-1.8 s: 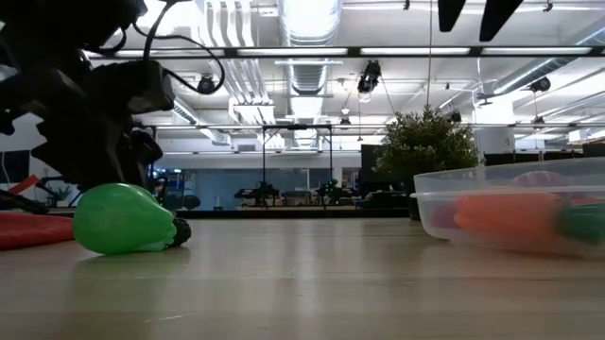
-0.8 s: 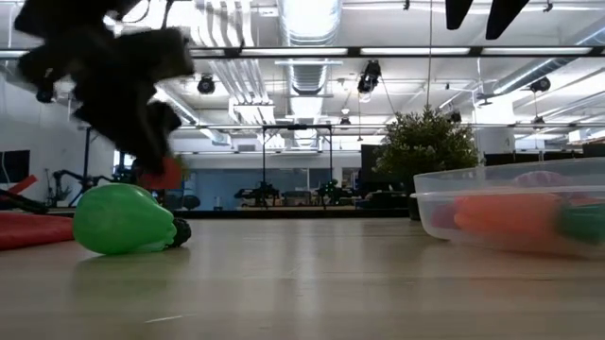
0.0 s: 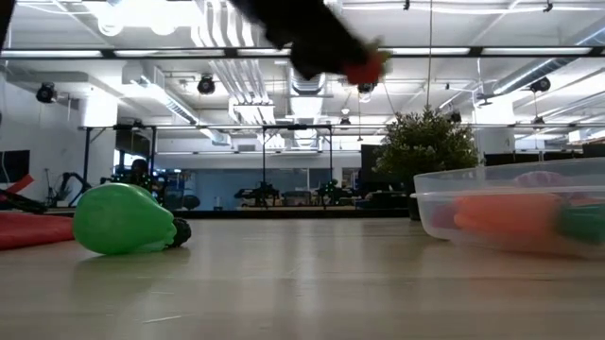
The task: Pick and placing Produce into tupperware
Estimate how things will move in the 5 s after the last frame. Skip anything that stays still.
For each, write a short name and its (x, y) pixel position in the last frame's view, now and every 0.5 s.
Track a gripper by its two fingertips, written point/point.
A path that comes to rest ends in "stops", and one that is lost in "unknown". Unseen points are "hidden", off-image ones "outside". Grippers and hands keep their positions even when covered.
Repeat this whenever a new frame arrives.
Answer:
red toy strawberry: (366, 68) (491, 114) (491, 139) (479, 157) (476, 190) stops
dark toy blackberry: (176, 232) (176, 232) (176, 232) (176, 232) (176, 232) (176, 232) (176, 232) (176, 232) (176, 232) (177, 232) (203, 194)
green toy pear: (123, 219) (123, 219) (123, 219) (123, 219) (123, 219) (123, 219) (123, 219) (107, 220) (92, 221) (83, 222) (78, 222)
robot's left gripper: (351, 51)/(348, 35) (480, 72)/(486, 56) (481, 109)/(487, 93) (473, 121)/(478, 106) (449, 121)/(462, 86) (245, 141)/(237, 120) (180, 157)/(172, 131) (187, 207)/(175, 192) (192, 210)/(177, 195) (197, 213)/(182, 208) (192, 213)/(185, 212)

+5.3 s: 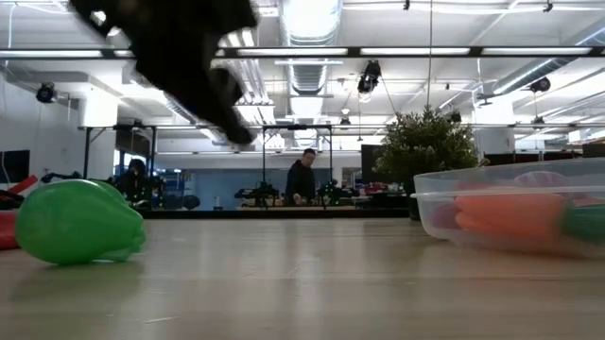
red toy strawberry: (476, 193) (476, 193) (476, 193) (468, 203) (455, 220) stops
dark toy blackberry: (241, 136) (342, 136) (442, 136) hidden hidden hidden hidden hidden hidden hidden hidden
robot's left gripper: (241, 127)/(236, 118) (397, 54)/(399, 40) (448, 99)/(454, 91) (449, 117)/(456, 105) (386, 133)/(388, 112) (178, 105)/(155, 78) (97, 128)/(41, 79) (116, 180)/(67, 154) (119, 221)/(67, 207) (230, 108)/(210, 82) (171, 127)/(131, 102)

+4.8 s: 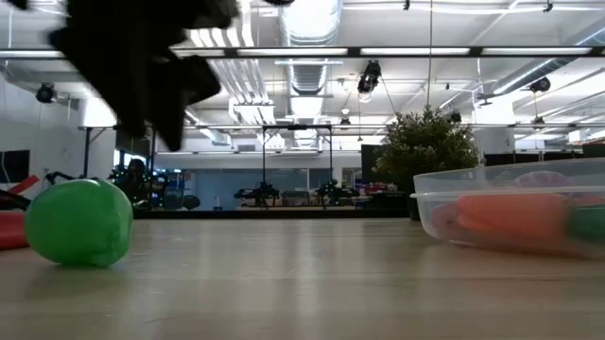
green toy pear: (78, 223) (78, 223) (81, 223) (119, 213) (236, 125) (354, 37) (459, 100) (507, 165) stops
robot's left gripper: (191, 121)/(168, 104) (155, 159)/(99, 132) (144, 192)/(78, 171) (142, 215)/(87, 209) (167, 182)/(127, 172) (341, 52)/(335, 26) (437, 95)/(443, 70) (446, 126)/(454, 102) (415, 123)/(421, 102) outside outside

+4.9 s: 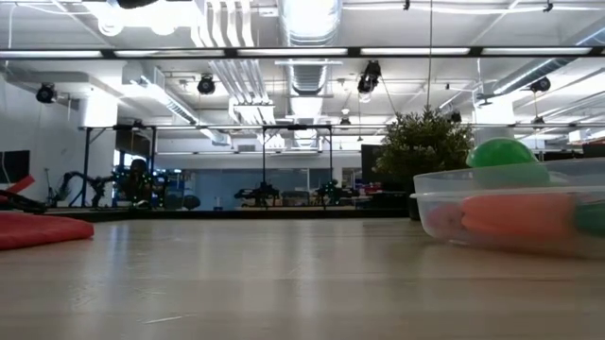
robot's right gripper: outside outside outside outside (476, 2)/(470, 19) (496, 17)/(489, 33) (478, 52)/(474, 66) (474, 107)/(471, 118) (479, 131)/(477, 139) stops

